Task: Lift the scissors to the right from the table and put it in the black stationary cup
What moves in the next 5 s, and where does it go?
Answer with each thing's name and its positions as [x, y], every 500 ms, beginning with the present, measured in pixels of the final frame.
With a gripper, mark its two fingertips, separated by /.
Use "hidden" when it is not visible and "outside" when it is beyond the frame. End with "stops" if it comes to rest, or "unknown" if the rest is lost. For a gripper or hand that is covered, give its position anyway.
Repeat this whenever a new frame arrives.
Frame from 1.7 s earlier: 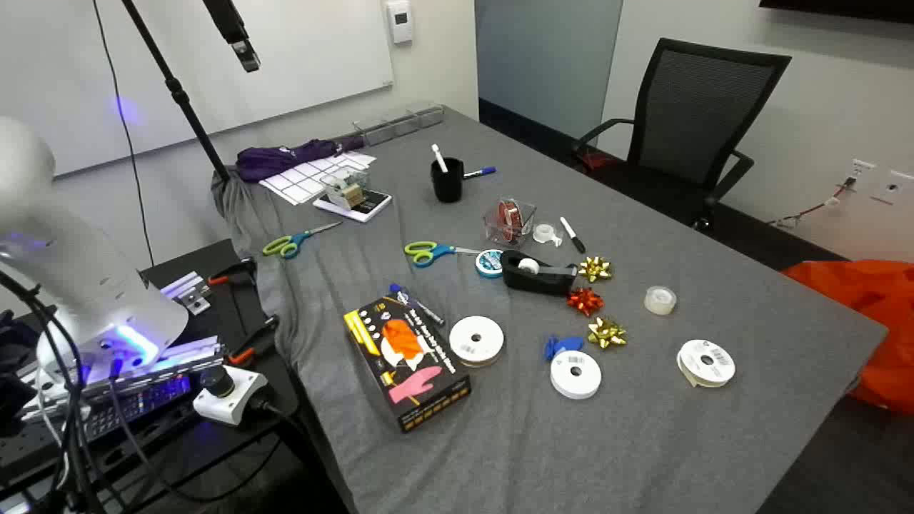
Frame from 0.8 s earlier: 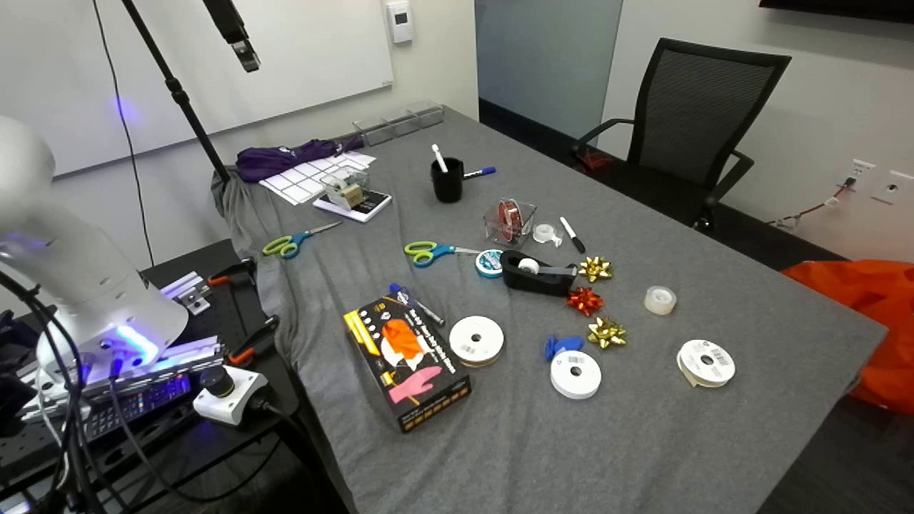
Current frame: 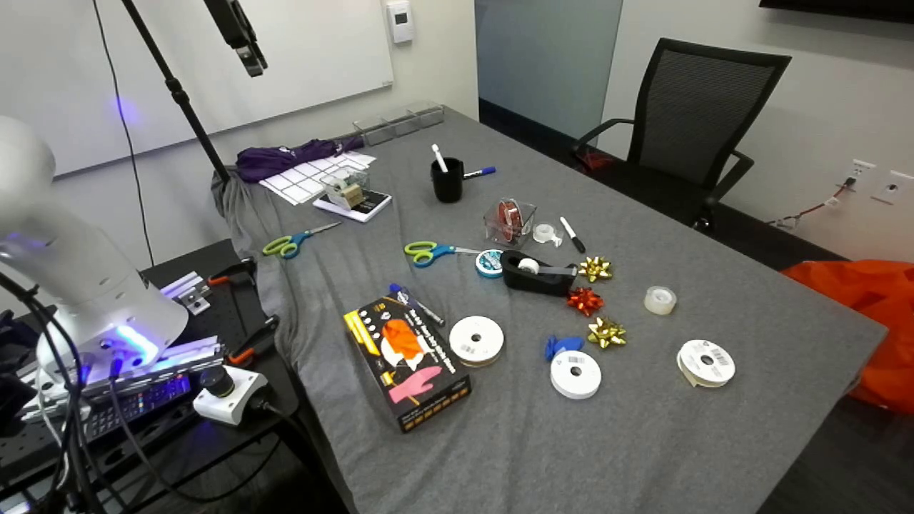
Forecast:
gripper: [259, 71]/[263, 66] [291, 96]/[300, 85] [328, 127]/[347, 113] [357, 149]/[385, 140] [362, 148]/[390, 140] [390, 174]/[408, 161] [415, 213]/[423, 190] [425, 219]/[430, 192] [426, 226]/[432, 199] [435, 242]/[442, 216] [439, 251]/[447, 227]

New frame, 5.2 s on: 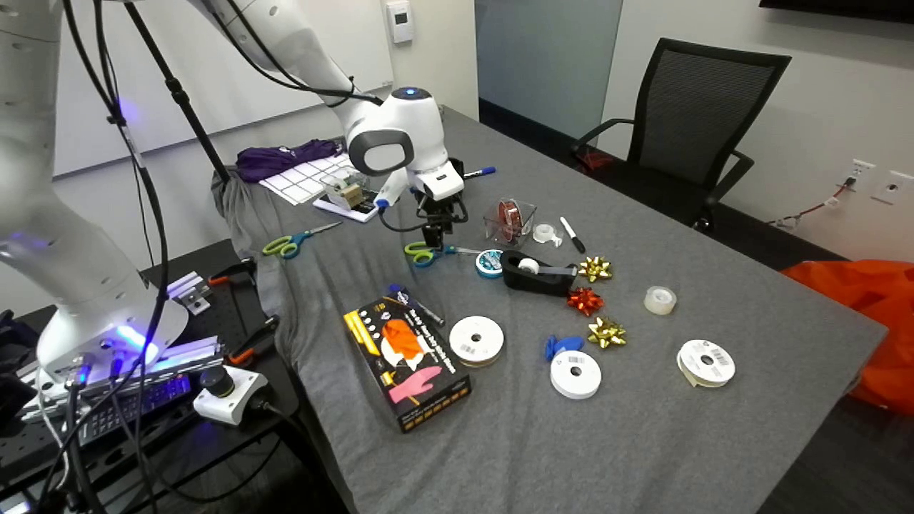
green and blue scissors: [437, 253] [437, 253] [437, 254] [437, 254] [436, 252] [435, 249] [433, 248] [432, 245] [420, 234] [404, 219] [388, 205]
gripper: [441, 253]/[449, 234] [446, 257]/[454, 238] [451, 257]/[455, 247] [453, 255]/[455, 249] [452, 254]/[455, 247] [450, 249]/[452, 242] [448, 249]/[450, 243] [447, 248]/[449, 241] [442, 240]/[442, 233] [425, 241]/[425, 234] [401, 213]/[403, 206]

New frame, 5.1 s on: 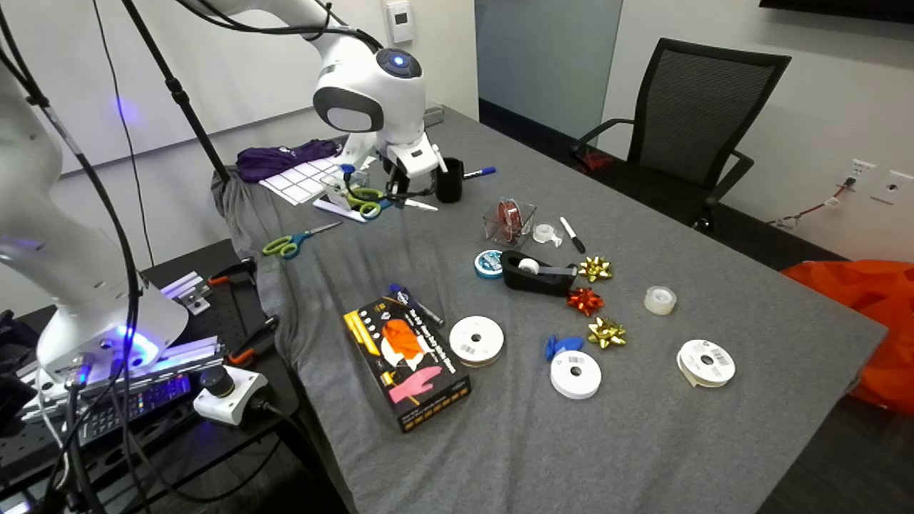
green and blue scissors: [386, 203] [386, 173] [387, 143] [408, 127] [416, 128] [418, 132] [419, 136] [425, 141] [432, 150] [437, 155] [431, 161]
gripper: [401, 208]/[403, 200] [395, 177]/[398, 169] [398, 151]/[403, 144] [418, 133]/[424, 126] [426, 140]/[431, 133] [420, 143]/[425, 137] [416, 146]/[422, 141] [425, 149]/[431, 145] [434, 160]/[441, 156] [439, 164]/[446, 160] [436, 168]/[455, 157]

